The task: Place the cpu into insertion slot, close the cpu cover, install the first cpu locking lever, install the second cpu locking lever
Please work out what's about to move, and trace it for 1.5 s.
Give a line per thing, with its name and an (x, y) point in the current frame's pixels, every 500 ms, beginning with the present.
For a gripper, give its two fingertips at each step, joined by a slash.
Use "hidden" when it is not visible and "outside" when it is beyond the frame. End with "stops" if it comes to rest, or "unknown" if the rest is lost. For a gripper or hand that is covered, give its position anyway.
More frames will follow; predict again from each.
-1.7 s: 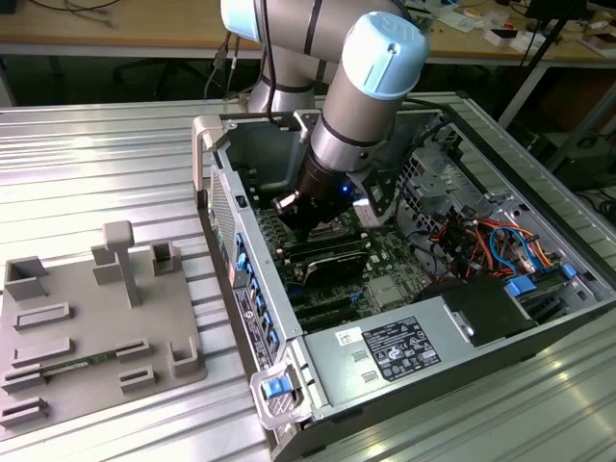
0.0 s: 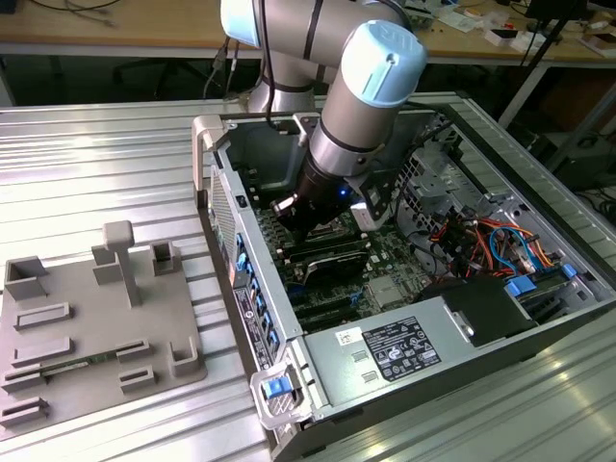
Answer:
gripper: (302, 234)/(301, 234) (303, 234)/(303, 234) (305, 224)/(305, 224) (307, 217)/(306, 217)

